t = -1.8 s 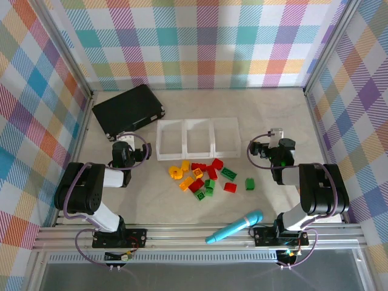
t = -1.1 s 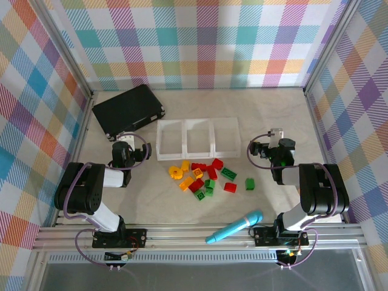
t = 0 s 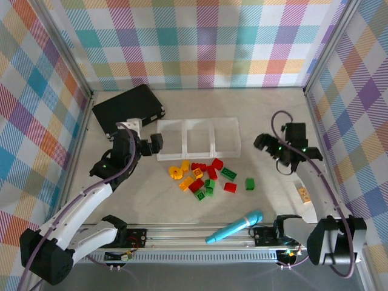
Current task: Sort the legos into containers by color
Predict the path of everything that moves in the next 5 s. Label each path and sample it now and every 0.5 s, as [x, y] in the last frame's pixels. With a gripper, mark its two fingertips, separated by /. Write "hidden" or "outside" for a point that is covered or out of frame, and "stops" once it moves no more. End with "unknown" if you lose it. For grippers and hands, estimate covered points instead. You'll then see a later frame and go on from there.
green lego brick: [250, 184] [250, 184] [250, 183] [250, 182] [250, 181] [235, 144] [228, 135] [225, 138] [222, 143] [221, 147] [221, 147]
robot's left gripper: [134, 137]/[156, 135] [137, 158]/[161, 160] [134, 165]/[157, 166] [134, 168]/[157, 169] [132, 170]/[154, 170] [131, 171]/[154, 170] [131, 173]/[154, 172] stops
robot's right gripper: [258, 143]/[275, 154] [245, 183]/[263, 190] [243, 182]/[257, 185] [245, 184]/[256, 185] [247, 181]/[253, 181] [236, 139]/[242, 139] [223, 135]/[229, 134] [221, 137]/[229, 136] [224, 143]/[235, 142] [224, 170]/[238, 166] [222, 176]/[236, 170]

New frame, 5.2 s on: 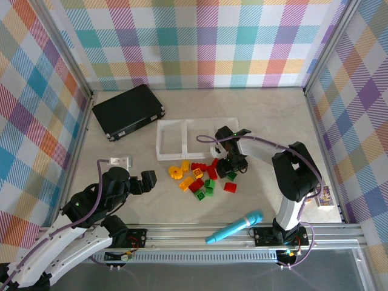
long dark green lego brick: [229, 174] [232, 173] [235, 166] [226, 142] [224, 133] stops
robot's left gripper: [130, 174]/[152, 172] [130, 174]/[152, 172] [130, 175]/[153, 173] [132, 175]/[153, 174] [132, 175]/[154, 174] [133, 176]/[155, 174] [136, 176]/[157, 175] [151, 184]/[172, 187] [163, 184]/[184, 190] [158, 180]/[179, 185] [144, 180]/[165, 185]
robot's right gripper: [224, 176]/[236, 170] [228, 174]/[235, 171] [231, 164]/[236, 162] [219, 135]/[224, 133] [222, 131]/[228, 130] [220, 134]/[230, 131] [226, 138]/[243, 137] [234, 156]/[255, 156] [218, 189]/[237, 192] [207, 189]/[227, 193] [200, 186]/[215, 189]

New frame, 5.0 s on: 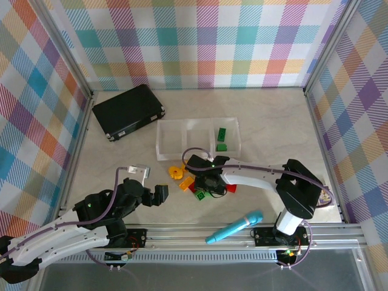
small green lego brick: [209, 192] [209, 192] [209, 192] [207, 192] hidden hidden hidden hidden [232, 145] hidden hidden
robot's right gripper: [201, 186]/[216, 189] [204, 187]/[213, 189] [207, 189]/[216, 191] [209, 191]/[218, 192] [212, 186]/[219, 186] [218, 132]/[225, 132] [219, 127]/[226, 127] [220, 131]/[228, 130] [220, 131]/[232, 130] [219, 147]/[237, 147] [216, 177]/[234, 178]

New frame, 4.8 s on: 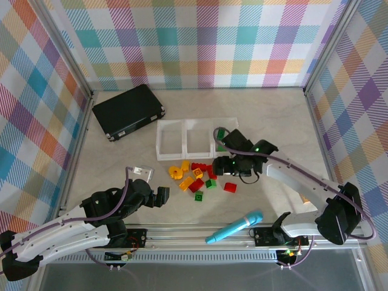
robot's right gripper: [217, 170]/[236, 170] [210, 181]/[228, 187] [210, 176]/[225, 187] [208, 178]/[221, 189] [206, 179]/[218, 188] [207, 179]/[217, 185] [208, 180]/[216, 184] [209, 181]/[221, 185] [208, 183]/[225, 189] [207, 177]/[220, 187] [213, 179]/[223, 187]

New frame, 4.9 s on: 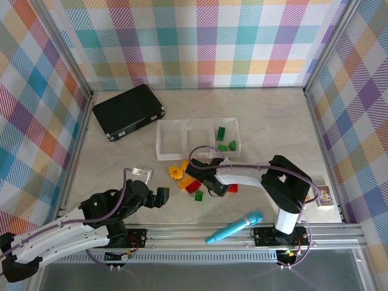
robot's left gripper: [144, 183]/[166, 188] [145, 183]/[166, 188] [145, 183]/[166, 188] [144, 183]/[166, 188] [144, 181]/[166, 186] [148, 184]/[170, 189] [165, 187]/[187, 192] [181, 194]/[204, 195] [190, 199]/[209, 199] [191, 196]/[207, 196] [193, 197]/[203, 198]
robot's right gripper: [212, 179]/[223, 187] [216, 181]/[223, 186] [217, 177]/[223, 180] [228, 137]/[235, 138] [219, 127]/[225, 127] [216, 133]/[230, 131] [224, 135]/[244, 134] [244, 160]/[266, 159] [246, 162]/[269, 163] [249, 161]/[272, 162] [251, 163]/[274, 164]

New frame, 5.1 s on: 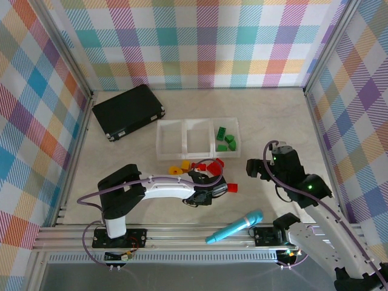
robot's left gripper: [194, 197]/[203, 197] [206, 191]/[213, 192] [218, 160]/[225, 161] [224, 136]/[230, 137] [221, 133]/[230, 134] [222, 130]/[237, 131] [214, 120]/[233, 124] [168, 153]/[190, 157] [149, 162]/[171, 165] [130, 165]/[152, 166] [125, 169]/[147, 170]
robot's right gripper: [251, 163]/[274, 165] [253, 166]/[276, 168] [262, 164]/[285, 167] [262, 164]/[286, 168] [262, 164]/[286, 168] [262, 164]/[286, 169] [258, 167]/[281, 172] [241, 171]/[262, 178] [224, 166]/[244, 158] [236, 193]/[239, 171] [232, 191]/[231, 173]

